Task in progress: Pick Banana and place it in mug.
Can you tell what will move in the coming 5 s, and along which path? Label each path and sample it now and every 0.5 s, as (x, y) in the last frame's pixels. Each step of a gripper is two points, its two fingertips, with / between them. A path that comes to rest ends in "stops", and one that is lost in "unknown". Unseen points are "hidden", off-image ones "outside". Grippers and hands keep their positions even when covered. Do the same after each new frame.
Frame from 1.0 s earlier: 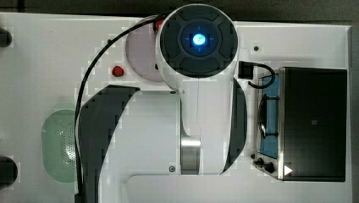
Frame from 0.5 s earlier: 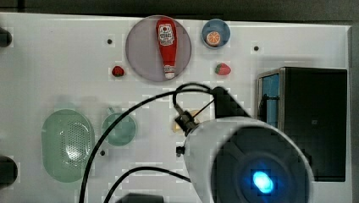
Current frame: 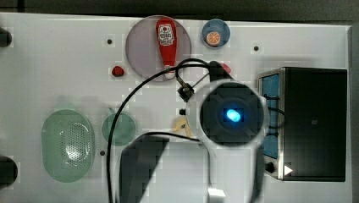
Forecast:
yellow peeled banana: (185, 123) (185, 123) (185, 123) hidden hidden hidden (178, 98) hidden hidden hidden hidden
gripper: (214, 126)/(190, 99) (201, 134)/(183, 116) (199, 129)/(180, 115) (191, 127)/(180, 119) (190, 126)/(182, 120) (200, 124)/(190, 118) (171, 116)/(158, 109) (118, 144)/(107, 136) (108, 135)/(99, 127) (124, 147)/(113, 135) (119, 138)/(101, 120)

